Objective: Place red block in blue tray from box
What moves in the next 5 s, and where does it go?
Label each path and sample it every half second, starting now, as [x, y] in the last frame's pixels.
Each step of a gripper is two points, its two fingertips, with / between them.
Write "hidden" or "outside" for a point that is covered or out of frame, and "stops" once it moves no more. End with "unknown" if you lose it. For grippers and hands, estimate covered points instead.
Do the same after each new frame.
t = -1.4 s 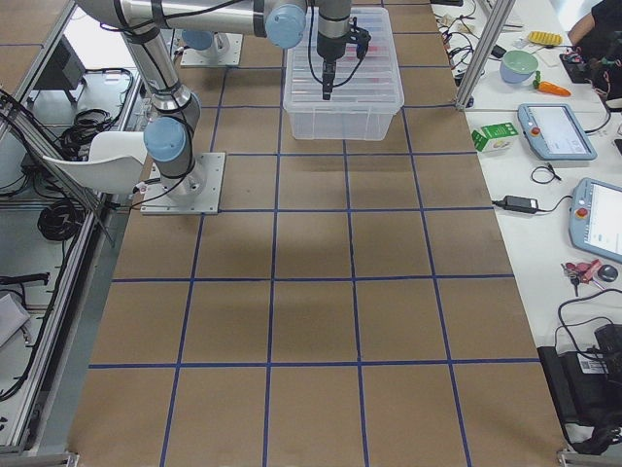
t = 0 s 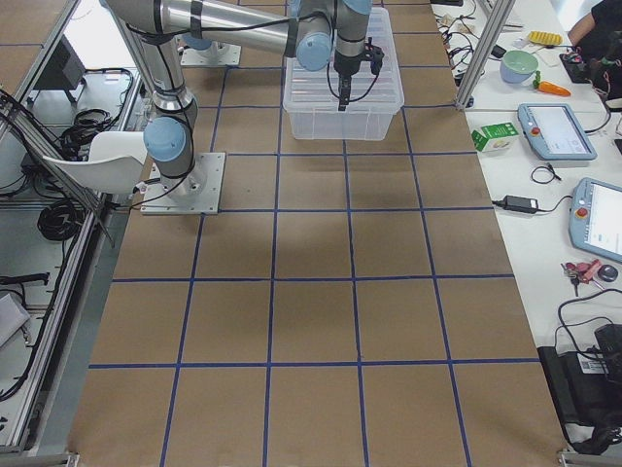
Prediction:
clear plastic box lid: [343, 59] [343, 59] [343, 59] [343, 60] [344, 63] [345, 65] [344, 66] [343, 68] [343, 70] [342, 75] [343, 81]
robot's right gripper: [341, 91]/[341, 110] [348, 97]/[348, 116] [351, 103]/[352, 123] [353, 106]/[353, 126] [356, 113]/[356, 132] [356, 115]/[356, 135] [351, 116]/[352, 135] [347, 116]/[348, 135] [346, 120]/[348, 138] [346, 127]/[350, 146] [347, 135]/[352, 154]

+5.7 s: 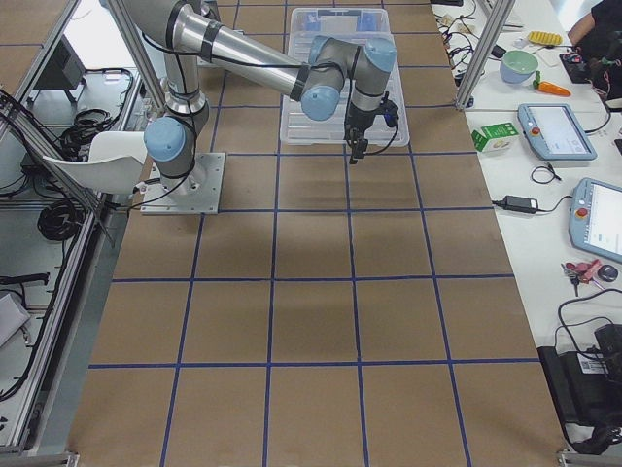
robot's left gripper: outside outside outside outside [330, 5]/[328, 17] [327, 20]/[324, 31] [327, 30]/[325, 41] [327, 35]/[325, 46] [327, 38]/[326, 49] stops
robot's right gripper: [347, 143]/[352, 163] [346, 145]/[352, 165] [347, 135]/[352, 155] [338, 110]/[340, 130] [333, 99]/[333, 118] [331, 96]/[331, 115] stops

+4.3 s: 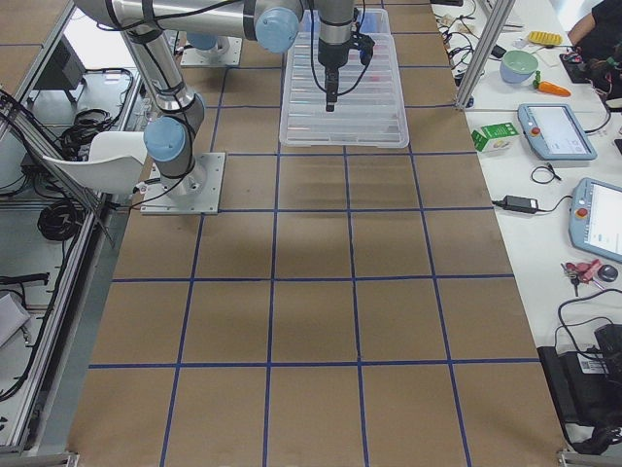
robot's left gripper: [328, 40]/[326, 50] [328, 41]/[326, 52] [328, 45]/[327, 54] [328, 48]/[328, 56] [329, 51]/[329, 57] [331, 49]/[331, 53] [335, 37]/[334, 41] [337, 12]/[337, 16] outside outside [341, 6]/[340, 10]
robot's right gripper: [330, 91]/[330, 111] [329, 92]/[330, 111] [329, 92]/[330, 112] [330, 92]/[330, 112] [329, 94]/[329, 113] [329, 94]/[330, 113] [330, 94]/[330, 114] [330, 97]/[330, 116] [335, 118]/[334, 139] [341, 142]/[341, 164] [342, 150]/[344, 172]

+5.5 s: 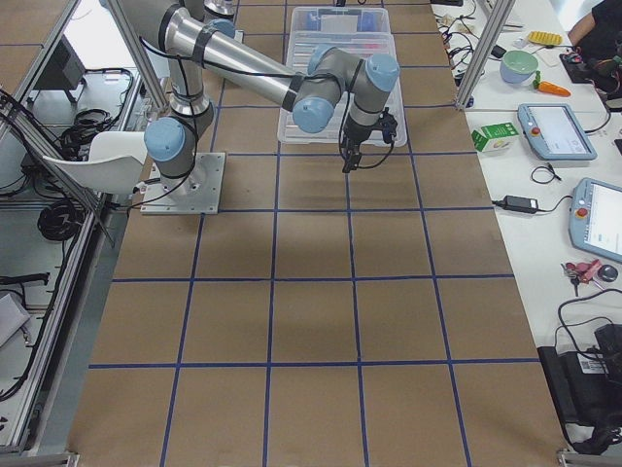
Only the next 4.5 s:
clear plastic box lid: [342, 90] [343, 82] [343, 74] [342, 68] [341, 62] stops
robot's left gripper: [339, 15]/[338, 19] outside/[342, 9] outside outside outside outside outside outside outside outside
robot's right gripper: [344, 149]/[345, 171] [347, 140]/[350, 162] [349, 130]/[352, 151] [348, 120]/[351, 140] [347, 114]/[349, 133] [346, 111]/[349, 130] [350, 105]/[353, 124] [343, 84]/[345, 104] [334, 75]/[333, 95] [328, 73]/[327, 92]

